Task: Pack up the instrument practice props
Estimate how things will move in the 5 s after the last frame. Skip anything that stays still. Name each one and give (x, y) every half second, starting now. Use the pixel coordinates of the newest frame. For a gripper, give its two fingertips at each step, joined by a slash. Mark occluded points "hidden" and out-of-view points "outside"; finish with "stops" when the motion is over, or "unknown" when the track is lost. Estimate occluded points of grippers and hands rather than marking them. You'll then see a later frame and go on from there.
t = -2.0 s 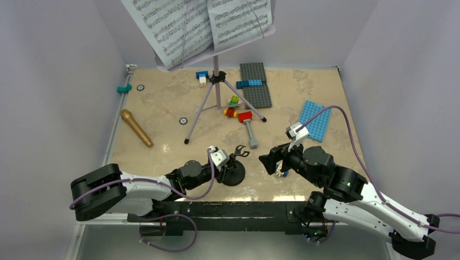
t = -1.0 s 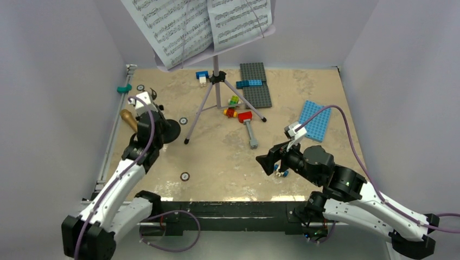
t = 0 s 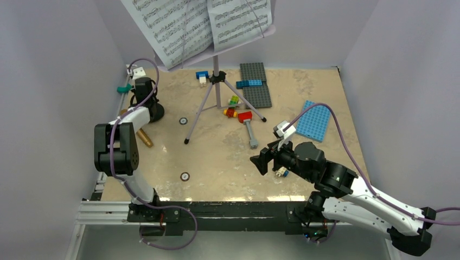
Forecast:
lilac tripod music stand: (212, 52) (212, 52) (212, 52) (212, 52) (212, 52) (212, 52) (212, 52) (212, 52) (215, 55) (215, 60) (217, 63)
sheet music page: (240, 20) (240, 20) (240, 20) (240, 20) (240, 20) (240, 20) (240, 20) (240, 20) (245, 25) (248, 32) (253, 37)
sheet music page: (174, 28) (174, 28) (174, 28) (174, 28) (174, 28) (174, 28) (174, 28) (174, 28) (175, 31) (170, 35) (168, 37)
robot's left gripper: (144, 98)/(148, 96) (138, 103)/(154, 96) (165, 95)/(182, 92) (197, 104)/(210, 107) (199, 105)/(208, 107) (201, 106)/(207, 107) (201, 106)/(207, 107) (201, 106)/(206, 107) (204, 109)/(208, 110) (203, 118)/(207, 119) (204, 123)/(208, 125)
robot's right gripper: (251, 157)/(267, 144) (251, 155)/(268, 142) (247, 154)/(264, 143) (248, 154)/(265, 143) (248, 141)/(266, 134) (242, 110)/(261, 107) (234, 100)/(250, 95) (236, 99)/(243, 96) (243, 104)/(246, 103) (242, 117)/(245, 116) (244, 131)/(246, 129)

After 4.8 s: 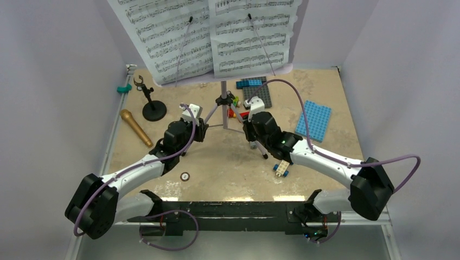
sheet music page: (252, 37) (255, 38) (252, 38) (249, 38) (245, 38) (249, 37) (249, 37) (245, 39) stops
sheet music page: (167, 37) (168, 37) (165, 38) (162, 39) (158, 40) (162, 39) (162, 38) (157, 39) (154, 40) stops
robot's left gripper: (203, 123)/(207, 124) (203, 123)/(208, 124) (200, 126)/(204, 128) (193, 122)/(206, 124) (198, 130)/(209, 131) (202, 130)/(208, 132) (200, 129)/(206, 130) (194, 129)/(201, 131) (186, 128)/(200, 127) (190, 133)/(202, 135) (221, 123)/(233, 138)
robot's right gripper: (243, 128)/(246, 127) (243, 132)/(246, 131) (242, 145)/(254, 140) (254, 139)/(269, 134) (247, 143)/(261, 138) (255, 144)/(259, 142) (252, 148)/(255, 147) (247, 153)/(250, 152) (246, 156)/(260, 151) (279, 119)/(292, 117) (288, 102)/(300, 95)

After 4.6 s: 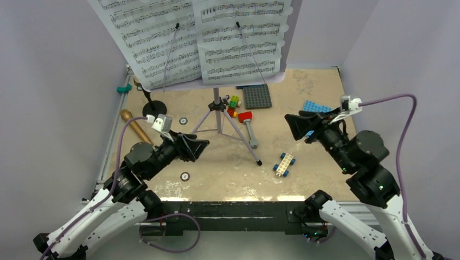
sheet music page: (242, 40) (242, 40) (242, 40) (242, 40) (242, 40) (241, 40) (239, 40) (238, 39) (239, 39) (258, 38) (289, 39)
robot's left gripper: (198, 136)/(209, 140) (222, 107)/(240, 124) (217, 60)/(237, 75) (242, 67)/(262, 74) (240, 61)/(260, 66) (246, 62)/(265, 66) (253, 58)/(263, 60) (254, 48)/(259, 49) (260, 48)/(260, 48) (256, 52)/(256, 52) (255, 52)/(255, 52)
robot's right gripper: (286, 114)/(298, 110) (281, 94)/(293, 86) (281, 76)/(292, 71) (276, 73)/(286, 69) (273, 69)/(284, 64) (271, 67)/(274, 65) (273, 66)/(273, 66) (273, 66)/(273, 66) (273, 67)/(273, 67) (284, 65)/(284, 65) (316, 76)/(316, 76)

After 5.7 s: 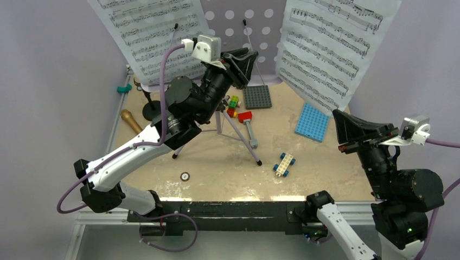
sheet music page: (336, 52) (333, 59) (343, 81) (318, 96) (292, 110) (297, 88) (281, 86) (279, 90) (285, 92) (291, 95) (291, 96)
robot's left gripper: (248, 48)/(256, 50) (245, 62)/(269, 76) (229, 104)/(242, 121) (222, 136)/(234, 147) (211, 149)/(223, 155) (206, 148)/(219, 153) (203, 144)/(218, 148) (205, 146)/(221, 150) (204, 148)/(220, 152) (204, 150)/(219, 154) (192, 143)/(209, 145)
robot's right gripper: (337, 107)/(337, 107) (334, 118)/(334, 118) (341, 144)/(341, 144) (310, 142)/(310, 142) (298, 133)/(298, 133) (294, 75)/(294, 75) (290, 62)/(290, 62) (286, 103)/(286, 103) (298, 109)/(298, 109) (295, 107)/(304, 114) (291, 104)/(302, 108)

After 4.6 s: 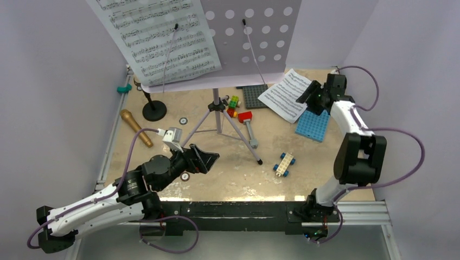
robot's left gripper: (202, 151)/(218, 154) (184, 139)/(202, 142) (151, 124)/(170, 129) (126, 96)/(146, 107) (129, 86)/(151, 99) (128, 85)/(150, 98) (137, 77)/(164, 92) (144, 64)/(174, 76) (158, 56)/(178, 62) (161, 55)/(172, 57) (168, 55)/(171, 56)
robot's right gripper: (298, 101)/(307, 108) (280, 114)/(290, 115) (252, 138)/(261, 129) (226, 78)/(244, 63) (200, 68)/(222, 54) (197, 66)/(215, 55) (199, 63)/(202, 61) (202, 62)/(202, 62) stops

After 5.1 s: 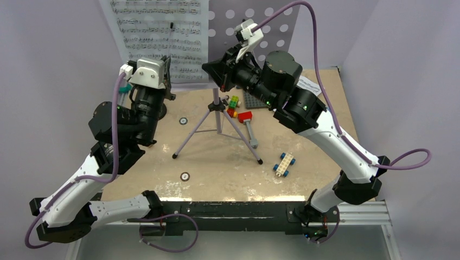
sheet music page: (159, 39) (166, 42) (219, 43) (299, 56) (278, 97) (249, 135) (265, 120) (283, 92) (298, 73) (305, 65) (311, 54)
robot's left gripper: (169, 56)/(169, 56) (166, 65)/(166, 65) (169, 64)/(169, 64) (168, 56)/(183, 61) (150, 59)/(181, 69) (131, 79)/(156, 87) (144, 89)/(165, 95) (151, 98)/(169, 104) (162, 102)/(181, 107) (169, 104)/(189, 109) (181, 101)/(202, 107)
robot's right gripper: (204, 64)/(204, 64) (209, 64)/(209, 64) (250, 73)/(250, 73) (300, 110)/(300, 110) (294, 141)/(294, 141) (279, 154)/(279, 154) (295, 130)/(295, 130) (304, 94)/(304, 94) (306, 57)/(306, 57) (299, 80)/(299, 80) (305, 31)/(305, 31)

